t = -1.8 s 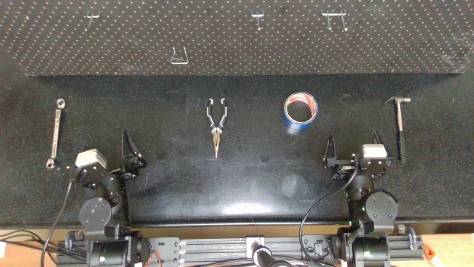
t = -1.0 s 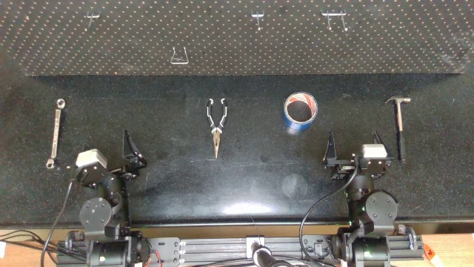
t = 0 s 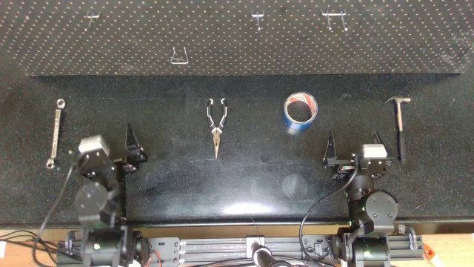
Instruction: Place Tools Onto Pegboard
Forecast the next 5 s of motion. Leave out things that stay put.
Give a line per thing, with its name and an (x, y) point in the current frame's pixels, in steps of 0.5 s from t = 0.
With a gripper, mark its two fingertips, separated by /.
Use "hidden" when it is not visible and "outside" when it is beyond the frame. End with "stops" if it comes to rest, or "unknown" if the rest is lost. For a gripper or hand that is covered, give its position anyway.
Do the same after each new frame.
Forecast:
robot's left gripper: (88, 136)/(127, 126) (30, 107)/(79, 95) outside/(48, 160) outside/(20, 173) (5, 162)/(44, 160) (21, 139)/(57, 139) (36, 132)/(69, 133) (37, 131)/(71, 132) (46, 130)/(63, 130) (49, 130)/(59, 130) (51, 131)/(57, 130)

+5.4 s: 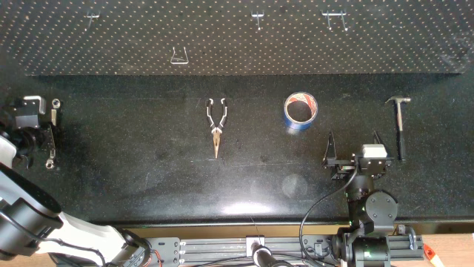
silver ring wrench: (53, 133) (53, 133) (53, 133) (53, 133) (45, 121) (51, 92) (82, 80) (86, 86) (86, 82) (90, 79) (87, 70)
robot's left gripper: (53, 131)/(56, 130) (53, 131)/(56, 130) (53, 131)/(55, 130) (53, 131)/(55, 130) (50, 128)/(51, 128) (55, 86)/(57, 86) (87, 87)/(90, 87) (85, 82)/(87, 82) (85, 76)/(87, 76) (88, 75)/(90, 75) (85, 65)/(87, 65)

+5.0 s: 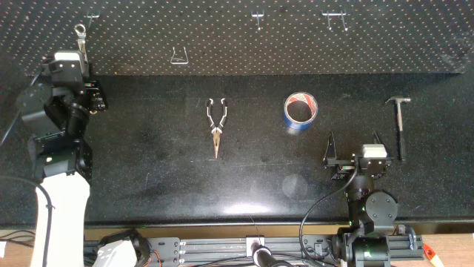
silver ring wrench: (87, 70) (90, 71) (94, 67) (100, 56) (107, 43) stops
robot's left gripper: (85, 65)/(87, 65) (90, 67)/(92, 67) (94, 63)/(95, 63) (94, 54)/(96, 54) (78, 54)/(113, 55) (71, 77)/(114, 77) (68, 106)/(113, 104) (61, 105)/(108, 102) (128, 107)/(167, 97) (182, 129)/(218, 122) (193, 117)/(229, 118)

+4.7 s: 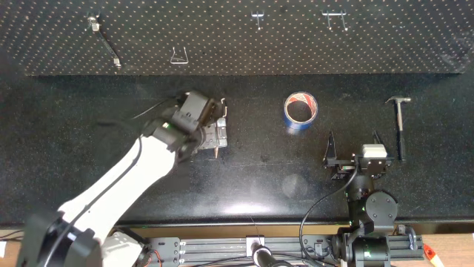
robot's left gripper: (186, 135)/(221, 132) (194, 113)/(229, 116) (194, 114)/(229, 113) (201, 120)/(235, 115) (197, 117)/(231, 115) (197, 113)/(231, 112) (198, 108)/(231, 106) (201, 113)/(234, 111) (201, 113)/(234, 112) (199, 113)/(232, 112) (204, 113)/(227, 112)

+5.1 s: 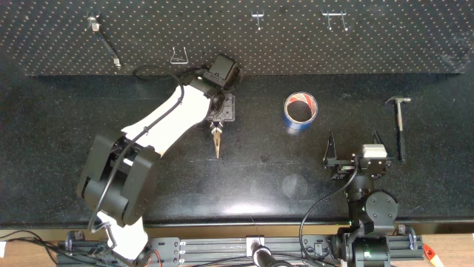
black and white needle-nose pliers: (216, 125) (216, 125) (217, 125) (217, 125) (217, 126) (214, 127) (198, 111) (172, 85) (147, 58) (157, 47) (156, 42)
robot's left gripper: (204, 113)/(226, 112) (205, 113)/(227, 111) (207, 114)/(225, 111) (207, 114)/(225, 111) (207, 114)/(225, 111) (206, 115)/(223, 112) (193, 108)/(213, 105) (138, 45)/(164, 47) (134, 46)/(160, 50) (147, 35)/(171, 38) (146, 30)/(169, 30)

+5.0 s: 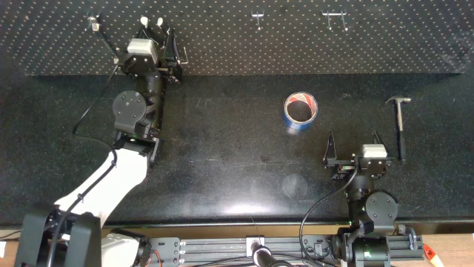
black and white needle-nose pliers: (156, 42) (156, 40) (158, 42) (161, 32) (168, 37) (176, 42) (181, 46) stops
robot's left gripper: (146, 30)/(169, 30) (147, 29)/(170, 29) (149, 31)/(171, 31) (152, 20)/(174, 20) (158, 30)/(179, 30) (158, 30)/(179, 30) (150, 31)/(189, 31) (105, 65)/(150, 63) (86, 122)/(130, 119) (94, 136)/(134, 131) (111, 138)/(150, 137)

